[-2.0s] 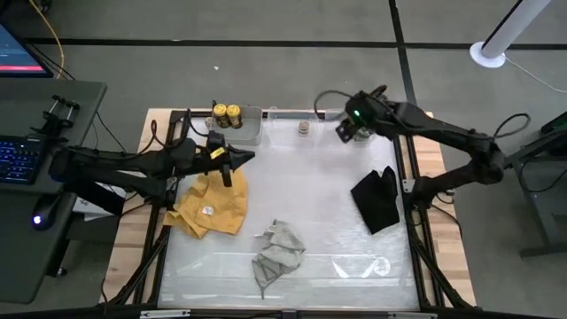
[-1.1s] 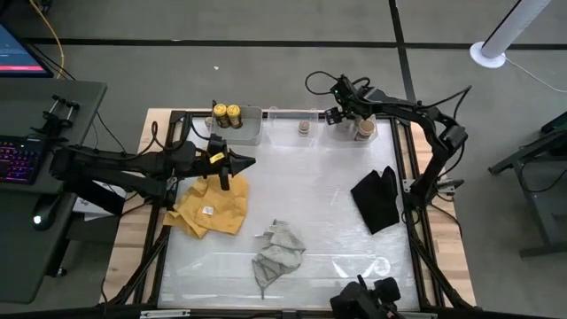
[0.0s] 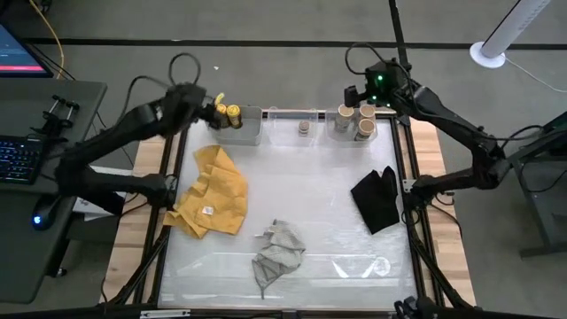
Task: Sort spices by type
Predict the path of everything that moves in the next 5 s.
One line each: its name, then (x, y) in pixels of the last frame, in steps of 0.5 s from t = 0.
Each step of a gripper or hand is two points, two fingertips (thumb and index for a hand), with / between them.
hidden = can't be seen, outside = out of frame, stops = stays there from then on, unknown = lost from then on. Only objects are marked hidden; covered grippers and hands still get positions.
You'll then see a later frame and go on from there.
yellow cloth: (211, 195) (211, 195) (211, 195) (211, 195) (211, 195) (211, 195) (211, 195) (211, 195) (211, 195) (211, 197) (216, 206)
robot's left gripper: (204, 98)/(214, 104) (205, 105)/(205, 105) (202, 110)/(202, 110) (208, 111)/(208, 111) (210, 116)/(210, 116) (209, 125)/(209, 125) (200, 136)/(200, 136) (193, 129)/(193, 129) (195, 137)/(195, 137) (199, 144)/(199, 144) (217, 163)/(217, 163)
robot's right gripper: (345, 90)/(364, 86) (338, 112)/(356, 105) (338, 117)/(356, 110) stops

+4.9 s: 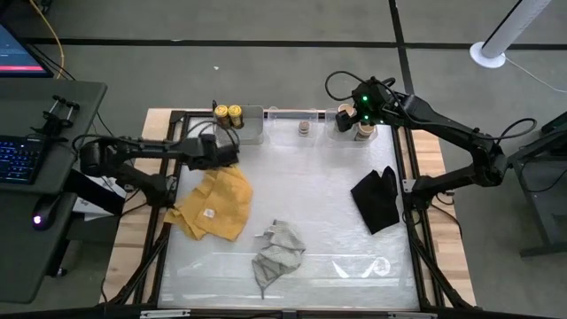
yellow cloth: (214, 203) (228, 219) stops
small spice shaker jar: hidden hidden hidden hidden (266, 181) hidden hidden hidden hidden hidden (283, 128)
robot's left gripper: (210, 158)/(210, 158) (262, 175)/(262, 175) (294, 172)/(294, 172) (264, 180)/(265, 183) (265, 175)/(266, 189) (269, 172)/(271, 186) (271, 176)/(272, 183) (291, 119)/(294, 126) (279, 118)/(283, 123) (279, 114)/(287, 124) (278, 105)/(288, 116)

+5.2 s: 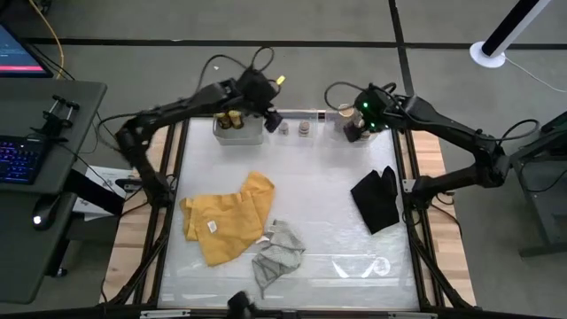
robot's left gripper: (274, 106)/(283, 117) (253, 148)/(256, 154) (232, 160)/(232, 160) (237, 172)/(237, 172) (237, 173)/(237, 173) (237, 175)/(237, 175) (222, 168)/(222, 168) stops
robot's right gripper: (346, 129)/(364, 120) (372, 165)/(387, 156) (354, 168)/(354, 168) (353, 177)/(353, 177) (349, 175)/(349, 175) (347, 182)/(347, 182) (354, 181)/(354, 181) (358, 176)/(358, 176) stops

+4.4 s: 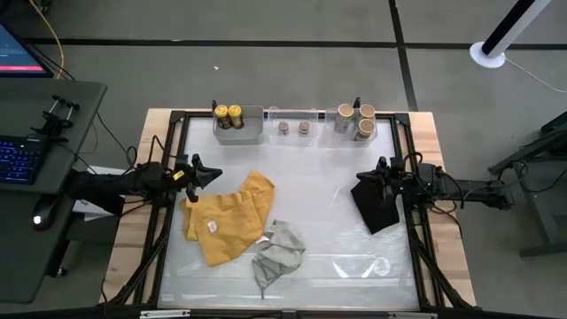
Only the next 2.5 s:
hand on the left: outside outside outside (2, 238)/(25, 224) (18, 222)/(41, 206) (21, 222)/(42, 198)

